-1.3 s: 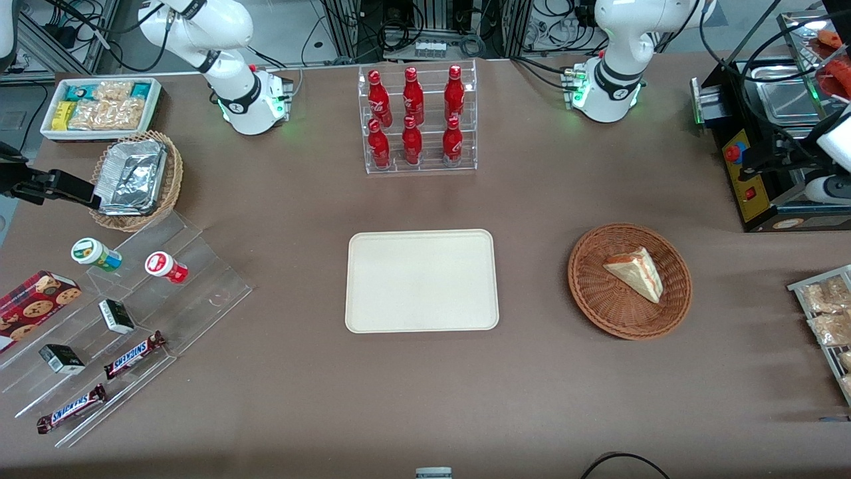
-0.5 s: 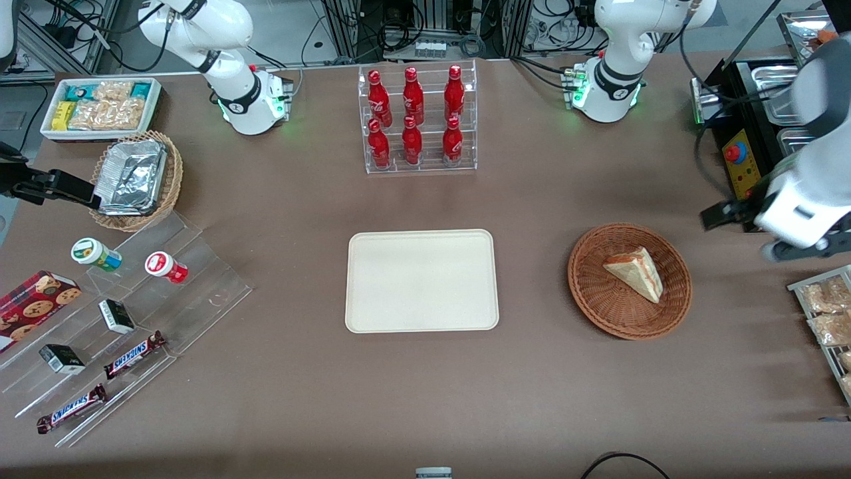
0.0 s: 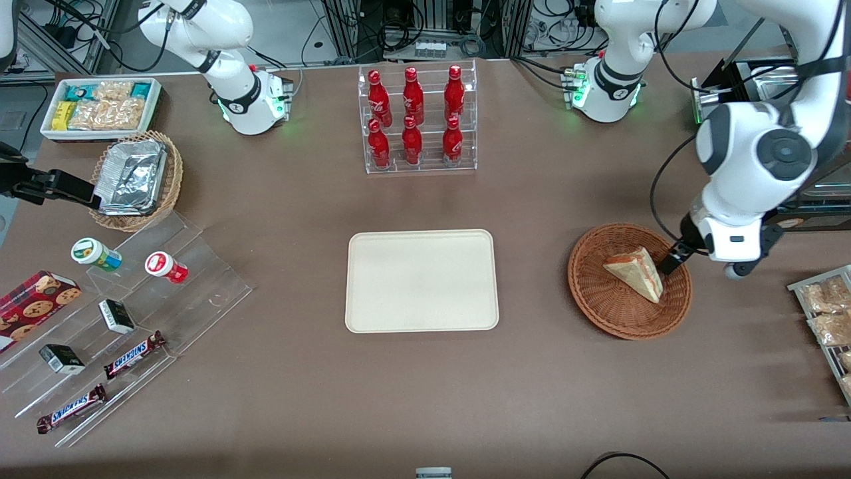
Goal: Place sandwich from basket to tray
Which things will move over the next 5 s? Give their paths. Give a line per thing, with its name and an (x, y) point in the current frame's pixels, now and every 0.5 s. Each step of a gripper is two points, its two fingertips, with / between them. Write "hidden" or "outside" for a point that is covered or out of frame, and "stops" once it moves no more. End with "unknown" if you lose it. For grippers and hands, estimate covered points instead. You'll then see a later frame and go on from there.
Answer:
triangular sandwich: (637, 273) (637, 273) (637, 273) (636, 272) (628, 267) (586, 254) (482, 257) (430, 268) (421, 272) stops
gripper: (664, 269)/(690, 242) (641, 267)/(661, 238) (631, 272)/(651, 244) (630, 269)/(643, 250) (631, 258)/(637, 250) (582, 233)/(588, 228) (471, 220)/(477, 218) (421, 250)/(427, 249) (420, 257)/(425, 256) (403, 260)/(428, 255) (434, 244)/(475, 230)

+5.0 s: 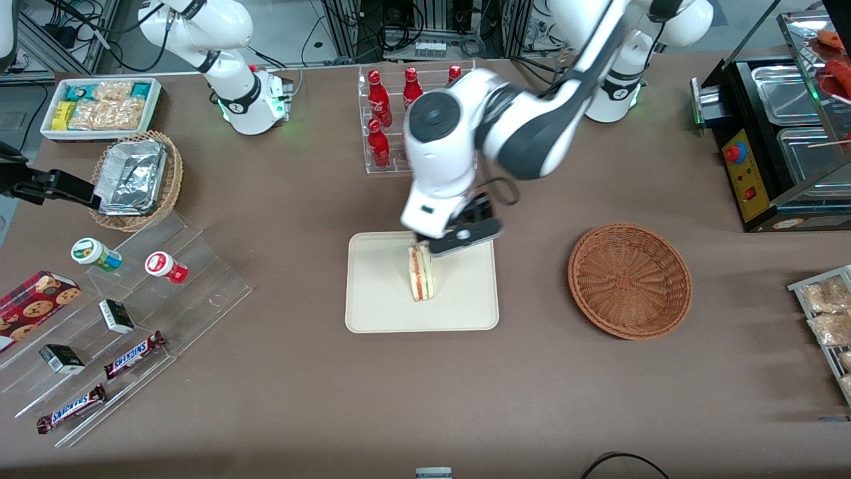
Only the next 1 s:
gripper: (436, 244)/(477, 229) (560, 207)/(611, 195) (674, 179)/(731, 180)

